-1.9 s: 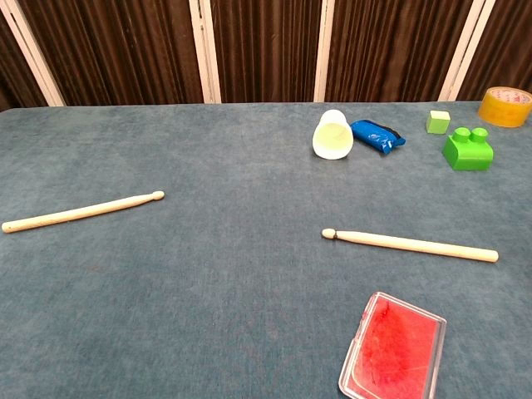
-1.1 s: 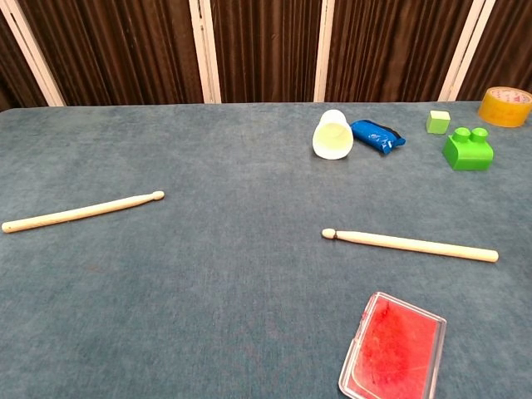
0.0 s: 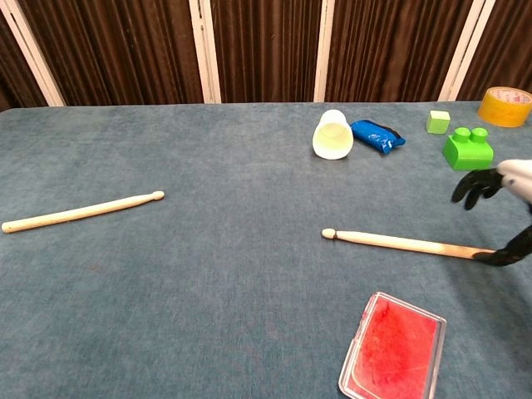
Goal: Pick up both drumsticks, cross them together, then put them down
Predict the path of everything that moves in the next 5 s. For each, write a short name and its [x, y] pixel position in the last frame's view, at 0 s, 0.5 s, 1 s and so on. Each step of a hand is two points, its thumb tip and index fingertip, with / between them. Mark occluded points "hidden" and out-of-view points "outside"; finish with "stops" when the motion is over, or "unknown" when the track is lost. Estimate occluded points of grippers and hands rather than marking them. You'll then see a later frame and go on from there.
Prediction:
wooden drumstick with black neck band: [410, 245] [410, 245] [410, 245] [410, 245] [410, 245] [411, 247] [411, 250] [414, 247] [409, 227] [412, 126] [422, 49]
right robot hand: [475, 256]/[455, 200] [446, 244]/[433, 208] [444, 255]/[436, 229] [435, 255]/[429, 230] [434, 259]/[430, 238] [432, 257]/[430, 241] [429, 260]/[430, 246] [429, 258]/[431, 244] [425, 240]/[426, 224] [438, 147]/[439, 127] [450, 75]/[452, 56]

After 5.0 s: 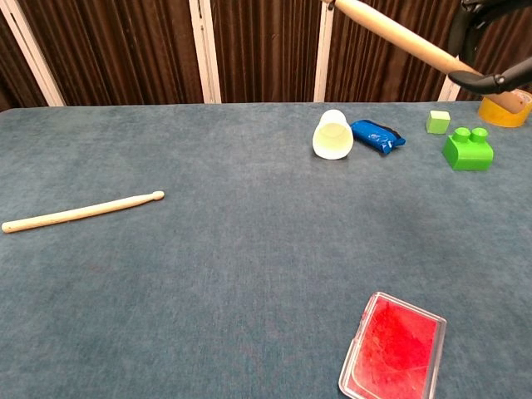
wooden drumstick with black neck band: [422, 49] [432, 39] [436, 32] [444, 42] [461, 38] [472, 38] [476, 38] [479, 37] [484, 35] [487, 34] [490, 31]
left robot hand: outside outside outside [0, 208]/[10, 180] [32, 219]/[42, 190] [53, 230]/[61, 205] [55, 239]/[61, 216] [57, 243]/[63, 222] [57, 242]/[62, 222] [51, 241]/[58, 221] [47, 240]/[54, 221]
right robot hand: [450, 75]/[452, 56] [455, 62]/[458, 43] [455, 56]/[460, 36] [470, 67]/[472, 48] [485, 62]/[488, 42] [500, 62]/[503, 44] [504, 62]/[507, 43] [505, 61]/[509, 42] [511, 58]/[514, 39] [517, 58]/[520, 39] [521, 56]/[524, 37]

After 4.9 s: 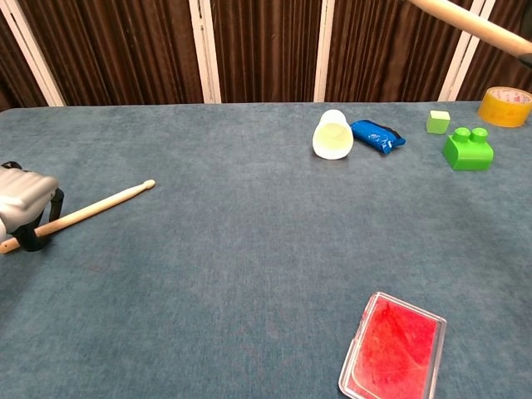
wooden drumstick with black neck band: [489, 32] [497, 27] [497, 25] [490, 24] [482, 21] [460, 17] [397, 10] [374, 2] [340, 9] [340, 10] [349, 9]
plain wooden drumstick: [76, 217] [85, 218] [94, 199] [100, 124] [39, 37] [81, 40] [177, 52] [194, 51] [202, 46] [218, 45] [232, 41]
left robot hand: [47, 240]/[53, 221] [47, 239]/[55, 222] [60, 220]/[66, 203] [60, 158]/[65, 136] [40, 92]/[25, 65] [78, 85]/[66, 60] [150, 108]/[148, 81] [170, 105]/[168, 81] [186, 93]/[183, 68] [203, 90]/[200, 63] [218, 83]/[214, 55]
right robot hand: [520, 57]/[523, 38] [524, 51]/[529, 32] [524, 48]/[528, 29] [515, 45]/[520, 25] [500, 39]/[504, 20] [468, 33]/[472, 12] [395, 17]/[400, 0] [347, 0]/[353, 0] [323, 10]/[330, 0] [316, 6]/[323, 0] [324, 3]/[331, 0]

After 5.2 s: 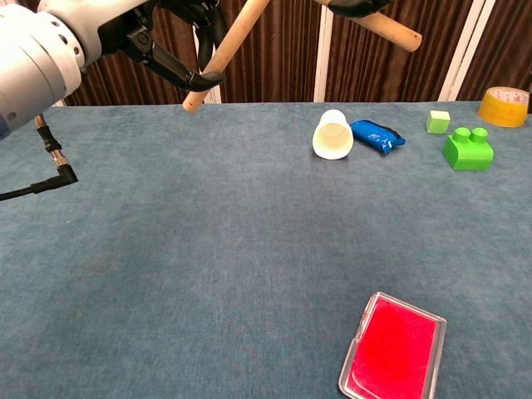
wooden drumstick with black neck band: [349, 10] [362, 8] [362, 12] [373, 31] [426, 83] [424, 111] [435, 108] [444, 106] [448, 113] [434, 145] [404, 201]
plain wooden drumstick: [235, 37] [230, 37] [223, 32] [191, 59] [82, 117] [55, 196] [56, 212] [55, 223] [63, 229] stops
left robot hand: [223, 77]/[219, 50] [220, 77]/[215, 50] [215, 71]/[209, 43] [157, 116]/[153, 90] [35, 151]/[41, 130] [16, 208]/[25, 193] [23, 222]/[33, 207] [22, 229]/[41, 211] [19, 211]/[53, 181] [9, 183]/[50, 143] outside
right robot hand: [328, 5]/[335, 0] [336, 2]/[343, 0] [343, 7]/[347, 0] [391, 45]/[395, 26] [445, 98]/[448, 80] [447, 126]/[447, 109] [457, 124]/[458, 107] [464, 121]/[465, 105] [467, 127]/[467, 110] [453, 156]/[452, 139] [426, 209]/[422, 193]

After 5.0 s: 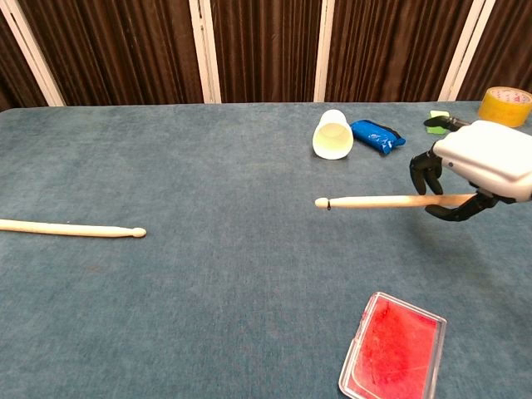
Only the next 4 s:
wooden drumstick with black neck band: [404, 201] [402, 221] [426, 223] [441, 229] [441, 229] stops
right robot hand: [426, 209]/[422, 193] [420, 228]/[417, 214] [443, 230]/[439, 216] [460, 236]/[458, 223] [460, 236]/[457, 222] [463, 224]/[451, 205] [465, 207]/[435, 157] [503, 178]/[483, 90] outside

